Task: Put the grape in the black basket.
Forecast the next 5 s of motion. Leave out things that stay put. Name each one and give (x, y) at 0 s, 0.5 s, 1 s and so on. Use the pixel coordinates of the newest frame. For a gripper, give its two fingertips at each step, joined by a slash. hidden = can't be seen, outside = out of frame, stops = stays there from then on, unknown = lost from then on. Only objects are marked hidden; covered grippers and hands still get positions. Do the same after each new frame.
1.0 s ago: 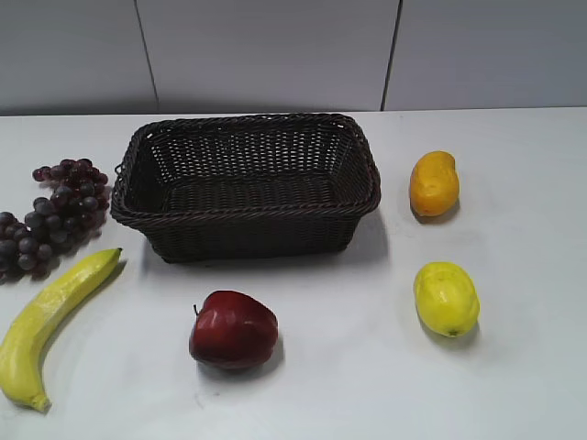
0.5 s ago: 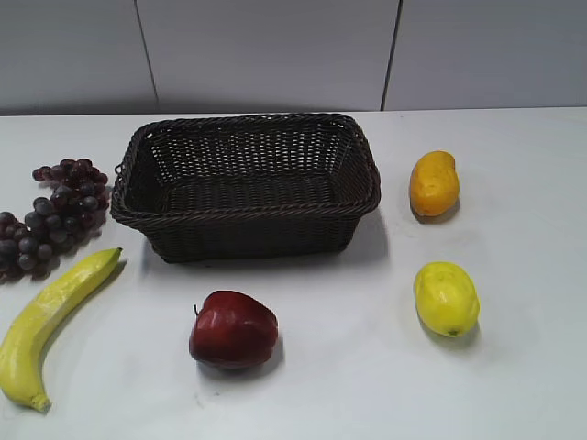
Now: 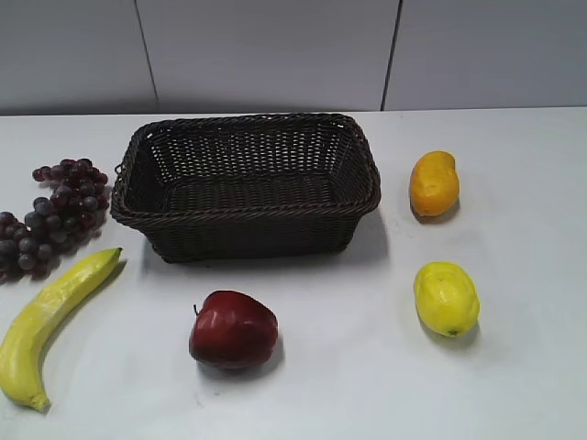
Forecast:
bunch of dark purple grapes: (53, 219) (53, 219) (53, 219) (53, 219) (53, 221) (76, 203) (123, 166) (169, 130) (207, 137) (228, 171) (239, 178)
robot's left gripper: outside outside outside/(23, 182) (38, 194)/(86, 208) (61, 220)/(97, 232) (46, 161)/(73, 170) outside (174, 21)/(203, 37) (224, 139)/(246, 154) (215, 114)/(255, 140) (92, 40)/(146, 61)

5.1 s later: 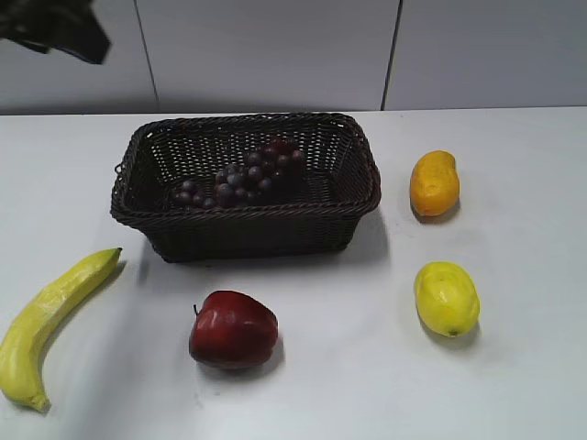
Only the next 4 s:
robot's left gripper: (41, 31)/(100, 51) outside outside outside outside outside outside outside outside

